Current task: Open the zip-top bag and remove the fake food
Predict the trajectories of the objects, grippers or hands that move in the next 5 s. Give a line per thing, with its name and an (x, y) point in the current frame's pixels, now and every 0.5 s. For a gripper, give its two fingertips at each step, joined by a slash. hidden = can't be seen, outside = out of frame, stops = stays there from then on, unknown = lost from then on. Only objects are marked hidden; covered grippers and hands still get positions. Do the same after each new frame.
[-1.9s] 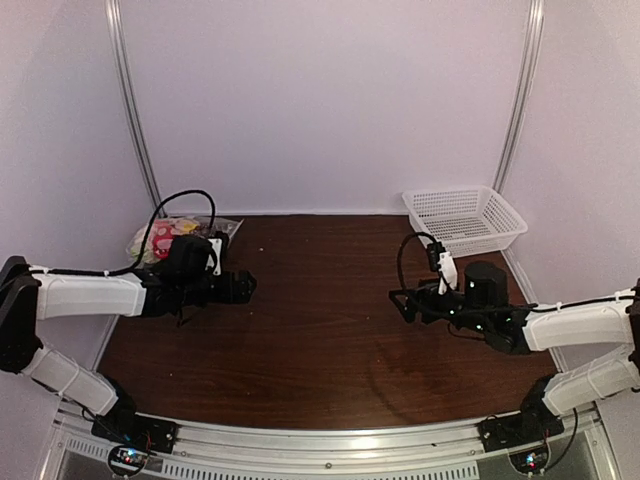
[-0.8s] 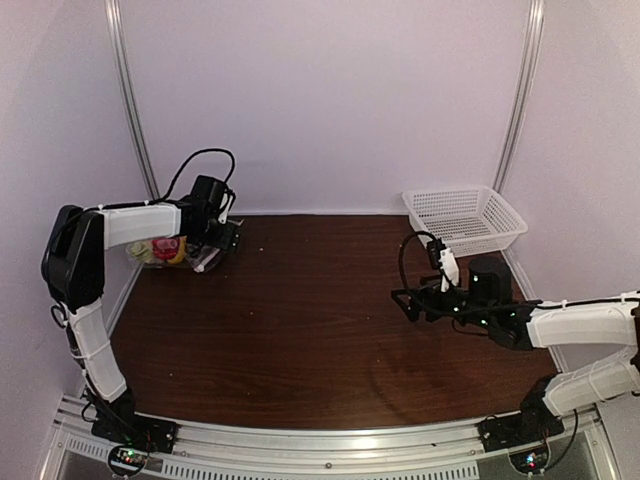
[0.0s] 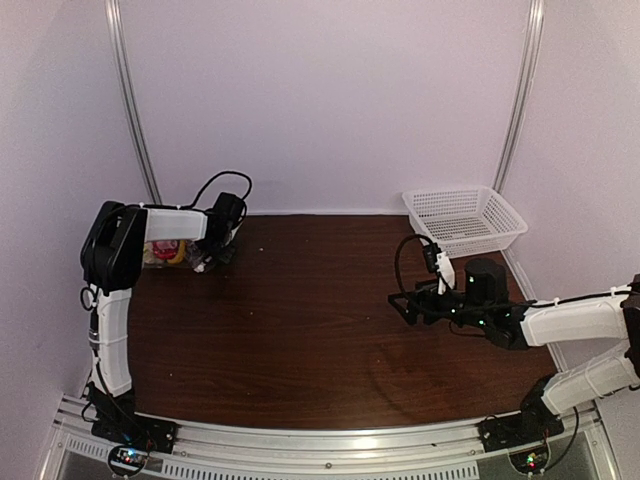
clear zip-top bag: (182, 242) (184, 245) (241, 257) (284, 277) (308, 307) (311, 313) (313, 318) (314, 324) (319, 314) (334, 304) (340, 304)
purple grape bunch: hidden hidden hidden hidden (312, 322) (310, 326) (307, 331) (304, 337) (316, 316) (333, 296) (344, 294)
yellow toy corn cob: hidden hidden hidden hidden hidden hidden hidden (358, 333) (360, 316) (376, 306) (384, 311)
robot's left gripper: (211, 247)/(221, 253) (220, 251)/(221, 251) (266, 250)/(266, 250) (306, 284)/(306, 284) (319, 310)/(319, 311) (321, 318)/(321, 318) (319, 327)/(319, 327) (319, 319)/(319, 330) (262, 260)/(271, 288) (265, 279)/(278, 317) (306, 290)/(308, 296)
robot's right gripper: (390, 297)/(416, 286) (389, 295)/(416, 283) (392, 282)/(416, 261) (370, 299)/(385, 264) (343, 335)/(350, 298) (341, 337)/(346, 299) (344, 332)/(348, 296) (345, 322)/(345, 322) (348, 297)/(348, 297) (356, 262)/(356, 262) (361, 259)/(361, 259)

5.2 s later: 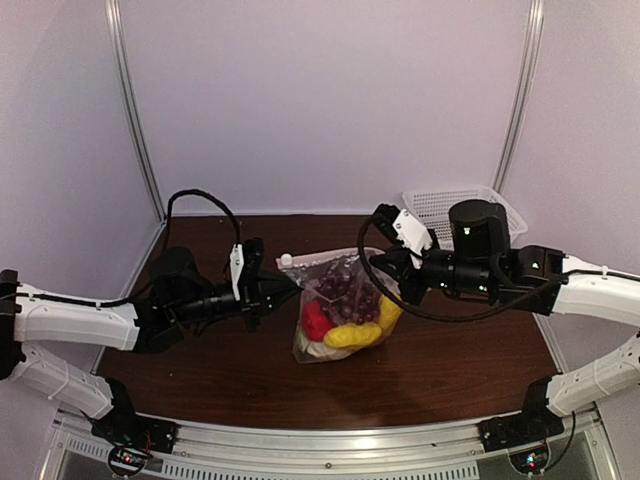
clear zip-top bag: (342, 304) (341, 311) (339, 317) (334, 322) (323, 320) (326, 322) (326, 324) (326, 325) (325, 325) (322, 324) (317, 318)
purple grape bunch: (347, 294) (342, 302) (338, 308) (335, 315) (323, 316) (326, 318) (326, 319) (326, 319) (323, 319) (319, 319) (315, 315)
yellow toy corn cob: (387, 313) (383, 325) (379, 333) (374, 342) (357, 356) (361, 357) (360, 358) (359, 359) (358, 359) (358, 355) (350, 358)
robot's left gripper: (303, 284)/(303, 284) (298, 284)/(298, 285) (300, 293)/(300, 293) (291, 288)/(291, 288) (276, 257)/(281, 283) (300, 263)/(300, 267) (302, 270)/(302, 270) (302, 270)/(302, 270) (297, 268)/(297, 268) (293, 268)/(293, 268) (282, 258)/(282, 258)
robot's right gripper: (372, 259)/(372, 259) (372, 274)/(379, 261) (331, 270)/(342, 234) (315, 271)/(315, 271) (325, 269)/(325, 269) (324, 270)/(324, 270) (308, 264)/(314, 242) (298, 263)/(301, 255) (298, 263)/(299, 259) (317, 270)/(317, 267) (338, 277)/(339, 274)

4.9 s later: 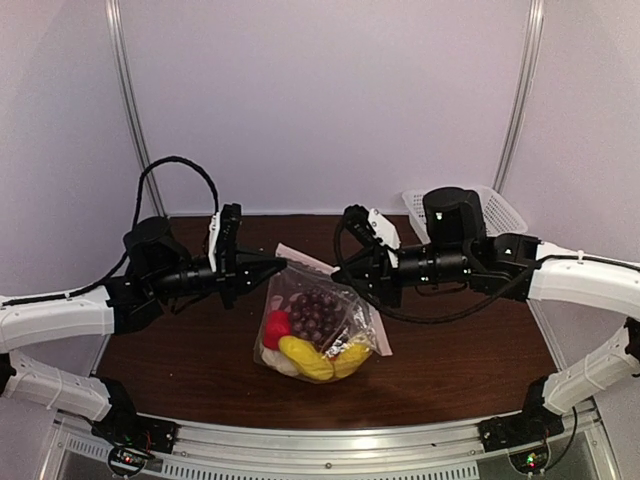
clear zip-top bag: (317, 319) (314, 310) (307, 301) (304, 303) (309, 312) (309, 312) (306, 292) (295, 285) (288, 283) (286, 283) (273, 279)
purple grape bunch: (316, 316) (311, 312) (305, 305) (302, 306) (305, 311) (305, 310) (302, 291) (294, 282) (288, 280) (287, 280) (279, 280)
yellow toy corn cob: (350, 359) (347, 351) (332, 345) (328, 345) (333, 349) (334, 348) (325, 336) (314, 330) (307, 328) (306, 328) (289, 323)
robot's left gripper: (284, 260)/(284, 260) (274, 247)/(274, 247) (257, 233)/(257, 234) (269, 242)/(269, 243) (278, 256)/(278, 257) (278, 256)/(278, 256) (271, 229)/(271, 229) (243, 216)/(256, 220) (240, 266)/(251, 262) (264, 271)/(268, 269) (237, 234)/(237, 233)
robot's right gripper: (335, 275)/(336, 272) (357, 286)/(358, 284) (381, 301)/(382, 299) (375, 315)/(381, 300) (348, 278)/(354, 263) (341, 289)/(342, 286) (334, 246)/(334, 246) (312, 241)/(312, 241) (299, 238)/(299, 238) (297, 239)/(297, 239) (281, 230)/(281, 230)

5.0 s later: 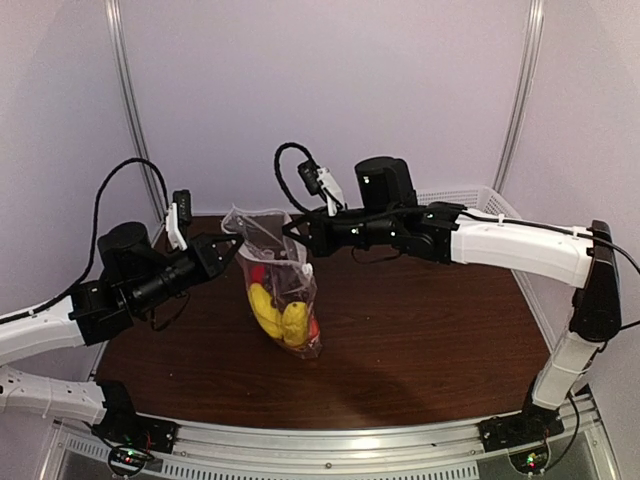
clear zip-top bag: (277, 280) (221, 277) (257, 306) (280, 323) (280, 332) (282, 336) (284, 333) (285, 328) stops
purple grape bunch: (283, 281) (229, 279) (269, 310) (291, 328) (293, 338) (296, 337) (296, 335) (297, 333) (299, 332) (302, 334) (304, 337)
yellow toy corn cob: (295, 324) (217, 320) (233, 336) (256, 347) (257, 351) (255, 353) (255, 352) (256, 351) (270, 353) stops
robot's left gripper: (240, 237)/(240, 237) (204, 206)/(204, 206) (293, 266)/(294, 266) (329, 306)/(329, 306) (332, 314)/(333, 314) (326, 309)/(330, 312) (213, 271)/(235, 267) (220, 308)/(235, 306) (243, 298)/(243, 298) (243, 294)/(243, 294) (252, 300)/(252, 300)
robot's right gripper: (285, 232)/(285, 232) (245, 235)/(245, 235) (317, 305)/(317, 305) (357, 338)/(367, 330) (330, 330)/(338, 316) (307, 351)/(318, 326) (302, 355)/(322, 315) (297, 349)/(315, 310) (299, 346)/(316, 308) (308, 352)/(323, 313) (301, 352)/(315, 319)

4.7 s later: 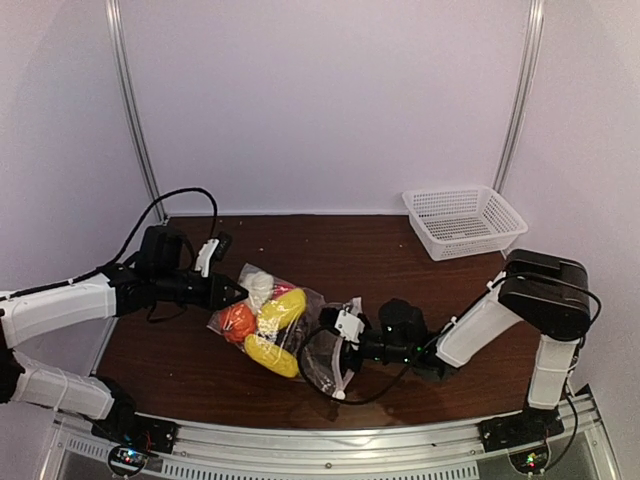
clear zip-top bag: (288, 327) (285, 327) (282, 328) (278, 329) (272, 329) (268, 328) (266, 326) (266, 324) stops
purple grape bunch: (304, 336) (304, 338) (303, 340) (301, 340) (297, 340) (294, 339) (295, 338) (312, 336) (348, 332) (380, 301) (416, 235)
yellow toy corn cob: (271, 355) (270, 356) (269, 357) (269, 359) (263, 358) (257, 355) (256, 354) (256, 350) stops
robot's left gripper: (247, 294)/(247, 294) (254, 301)/(254, 301) (246, 294)/(247, 294) (234, 294)/(234, 293) (228, 286)/(228, 286) (228, 286)/(229, 286) (226, 284)/(226, 284) (218, 282)/(218, 282) stops
robot's right gripper: (310, 355)/(324, 320) (295, 348)/(307, 316) (301, 337)/(307, 324) (315, 329)/(316, 328) (327, 360)/(334, 342) (305, 349)/(317, 325) (311, 337)/(312, 334) (334, 340)/(335, 338) (356, 319)/(357, 317) (390, 285)/(392, 283) (425, 204)/(427, 204)

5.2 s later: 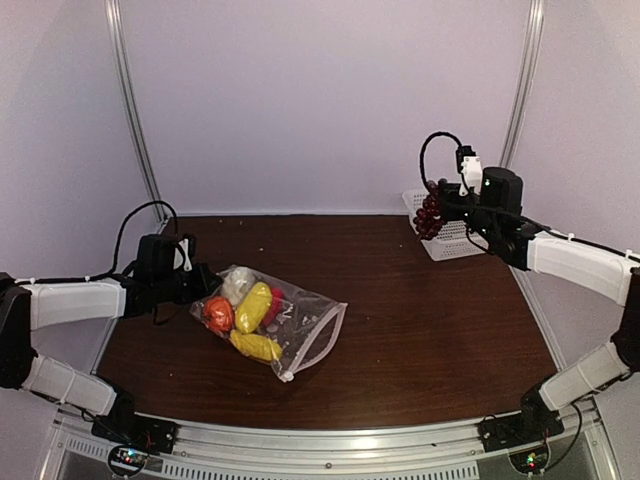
clear zip-top bag: (270, 320) (270, 320) (271, 321) (271, 322) (271, 322) (270, 323) (269, 322) (263, 323) (256, 325) (261, 325) (266, 325)
purple grape bunch: (431, 211) (442, 205) (447, 228) (457, 230) stops
yellow toy corn cob: (256, 346) (256, 346) (254, 346) (254, 346) (254, 346) (254, 347) (255, 348) (255, 349) (254, 350) (281, 354) (310, 358)
robot's right gripper: (442, 187)/(444, 187) (444, 183)/(446, 184) (432, 193)/(451, 195) (395, 241)/(412, 235) (346, 323)/(354, 311) (322, 341)/(327, 335) (293, 339)/(297, 332) (264, 355)/(273, 339) (259, 365)/(269, 349) (282, 368)/(289, 358) (320, 375)/(327, 363)

